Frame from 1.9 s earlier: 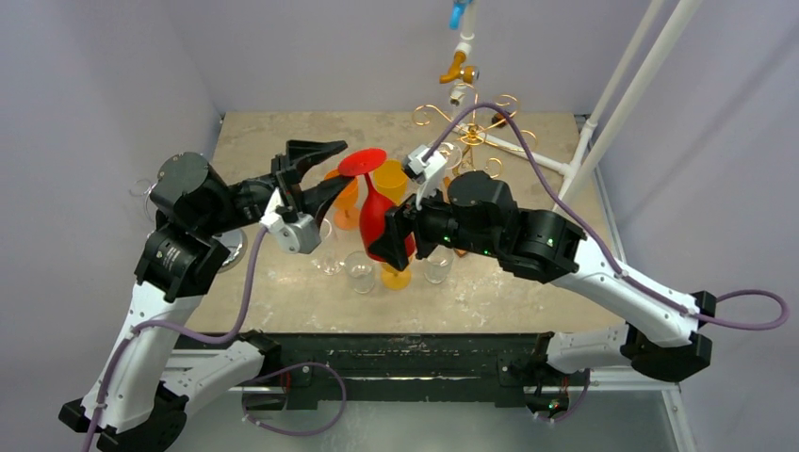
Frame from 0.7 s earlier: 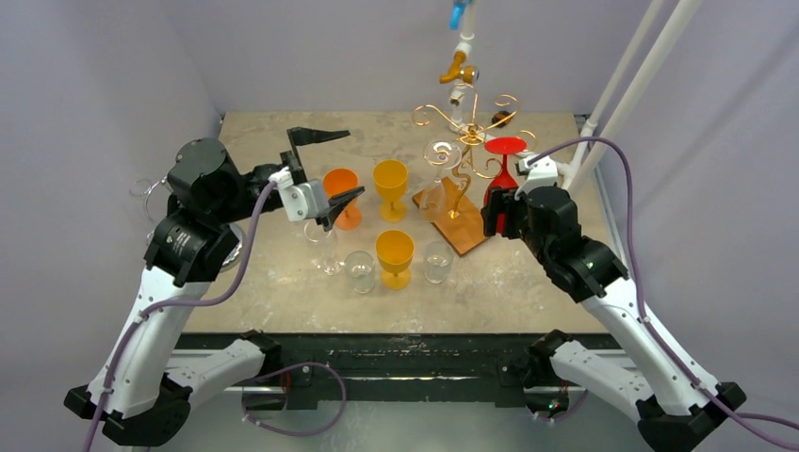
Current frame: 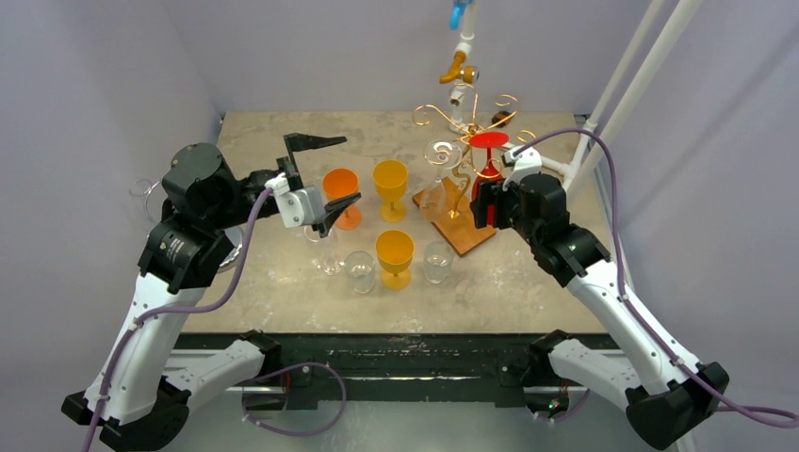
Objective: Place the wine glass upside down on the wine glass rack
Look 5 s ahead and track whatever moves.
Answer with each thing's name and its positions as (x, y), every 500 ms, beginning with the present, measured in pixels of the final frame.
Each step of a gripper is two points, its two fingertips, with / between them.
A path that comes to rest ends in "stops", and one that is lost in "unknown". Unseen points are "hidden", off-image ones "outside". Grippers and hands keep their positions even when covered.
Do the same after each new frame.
robot's right gripper: (474, 203)/(505, 197) (473, 214)/(504, 205) (469, 214)/(499, 204) (471, 221)/(500, 210) (473, 221)/(502, 212) (474, 218)/(503, 212) (469, 214)/(497, 206) (466, 210)/(494, 198) (468, 213)/(496, 201) stops

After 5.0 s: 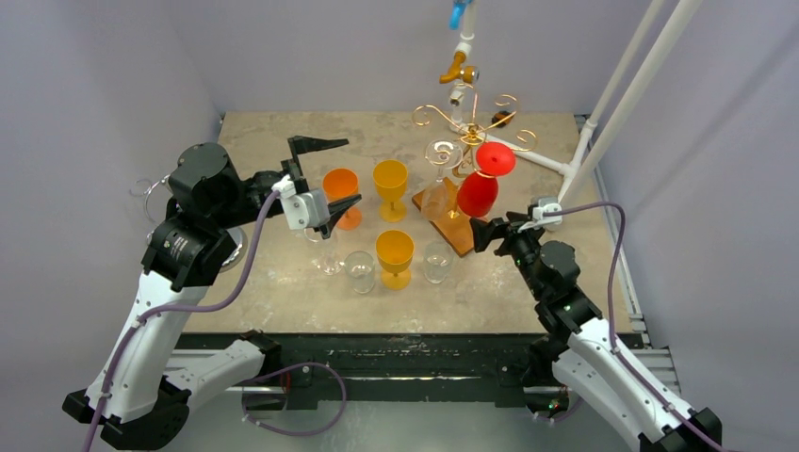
robot's left gripper: (347, 142)/(361, 195) (363, 128)/(378, 176) (383, 117)/(396, 145) (399, 118)/(407, 137) (404, 118)/(410, 130) (410, 121)/(414, 131) (419, 117)/(422, 123) (423, 113)/(426, 118) (415, 117)/(417, 122) stops
robot's right gripper: (472, 218)/(507, 212) (498, 204)/(533, 200) (521, 134)/(549, 139) (502, 122)/(528, 125) (511, 120)/(533, 123) (514, 124)/(534, 127) (522, 129)/(531, 130) (521, 138)/(528, 139) (523, 120)/(537, 122) (514, 121)/(531, 123) (513, 126)/(524, 127)

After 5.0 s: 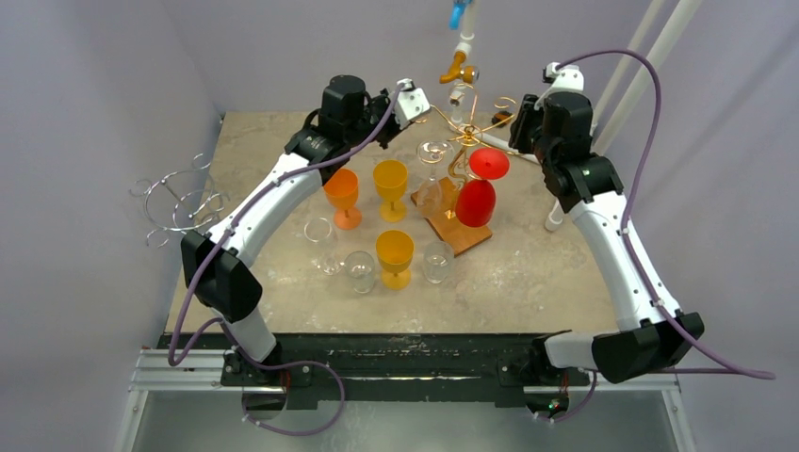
robot's left gripper: (410, 116)/(412, 121) (415, 114)/(417, 119) (413, 110)/(418, 120) (363, 98)/(384, 127) (357, 110)/(379, 140) (367, 104)/(387, 134) (403, 133)/(418, 170) (446, 133)/(458, 180) (476, 124)/(486, 150) (459, 107)/(471, 131) (435, 121)/(444, 145)
robot's right gripper: (513, 126)/(524, 127) (513, 135)/(521, 136) (513, 138)/(521, 140) (523, 115)/(543, 118) (511, 123)/(525, 126) (522, 129)/(530, 131) (526, 134)/(531, 135) (528, 139)/(533, 141) (520, 142)/(537, 147) (527, 145)/(545, 150) (524, 115)/(539, 118)

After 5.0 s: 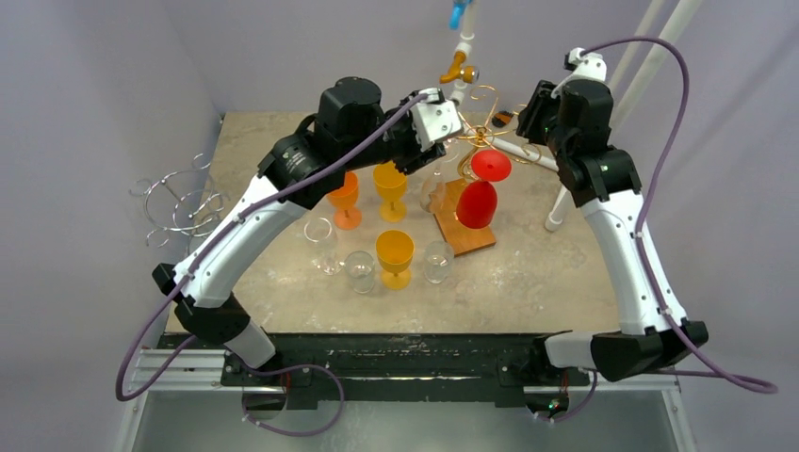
robot's left gripper: (436, 124)/(444, 148) (442, 157)/(444, 186) (461, 158)/(456, 184) (471, 151)/(466, 170) (466, 143)/(464, 158) (459, 138)/(458, 153) (459, 143)/(458, 159) (464, 139)/(462, 153) (464, 131)/(463, 145) (461, 128)/(460, 141) (447, 121)/(447, 134)
robot's right gripper: (523, 114)/(538, 117) (520, 110)/(537, 112) (523, 106)/(535, 108) (522, 108)/(529, 109) (520, 110)/(538, 113) (524, 109)/(541, 112) (524, 108)/(536, 111) (532, 114)/(537, 115) (531, 119)/(534, 120) (523, 130)/(525, 131) (513, 139)/(515, 139)

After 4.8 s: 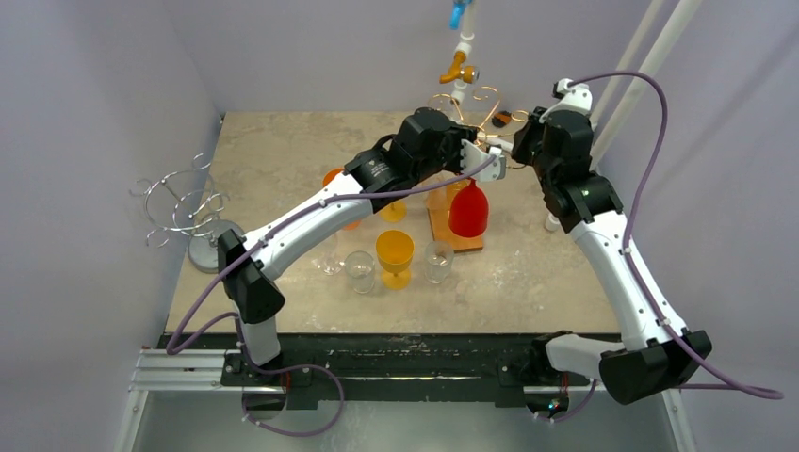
red wine glass: (471, 200) (465, 197) (466, 199) (463, 199) (454, 193) (455, 191) (456, 191) (456, 190) (456, 190) (456, 190) (442, 189)
tall clear wine glass: (434, 182) (433, 182) (431, 180) (427, 178) (424, 176) (424, 175) (424, 174) (421, 172) (421, 172) (421, 172) (413, 167)
robot's left gripper: (452, 124)/(452, 137) (447, 121)/(447, 133) (439, 124)/(440, 137) (435, 112)/(440, 142) (445, 84)/(454, 118) (463, 73)/(474, 105) (473, 113)/(478, 124) (470, 110)/(477, 120) (473, 113)/(479, 121) stops
robot's right gripper: (517, 134)/(520, 135) (506, 143)/(507, 143) (516, 147)/(518, 148) (529, 168)/(531, 169) (529, 194)/(530, 195) (508, 235)/(509, 236) (496, 249)/(497, 249) (494, 244)/(494, 244) (490, 244)/(490, 244) (482, 245)/(482, 245) (467, 246)/(468, 247)

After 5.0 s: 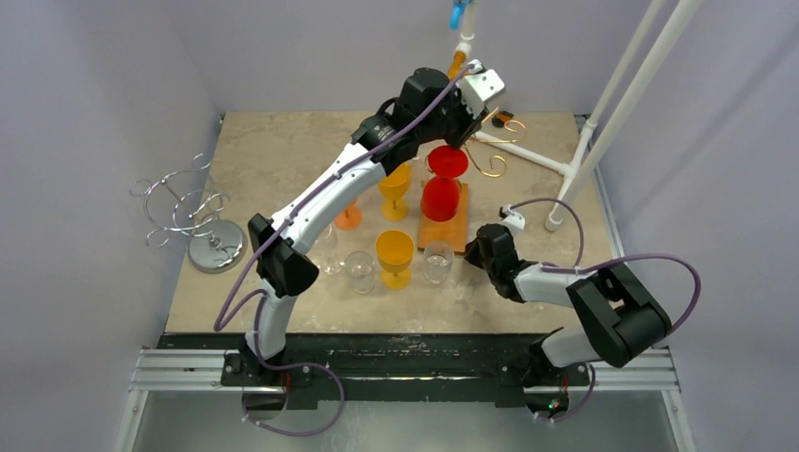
red wine glass: (442, 189) (427, 184) (427, 186) (429, 184) (425, 181) (416, 179) stops
tall clear wine glass: (413, 167) hidden hidden hidden hidden hidden hidden hidden hidden hidden (399, 145)
short clear glass: (437, 261) (437, 261) (437, 261) (436, 261) (431, 263) (427, 263) (427, 263) (427, 263) (434, 261) (444, 258) (453, 255)
robot's left gripper: (474, 118)/(480, 126) (469, 119)/(475, 126) (478, 106)/(484, 113) (479, 108)/(484, 115) (483, 110)/(489, 118) (473, 104)/(483, 116) (465, 90)/(488, 118) (437, 72)/(470, 112) (403, 90)/(438, 131) (391, 102)/(424, 143) (393, 135)/(422, 177)
robot's right gripper: (467, 246)/(468, 247) (454, 245)/(455, 245) (454, 246)/(455, 246) (453, 246)/(453, 246) (446, 245)/(447, 245) (444, 243)/(444, 243) (450, 229)/(464, 233) (449, 240)/(469, 241) (437, 254)/(455, 252) (446, 256)/(447, 256) (472, 239)/(474, 239)

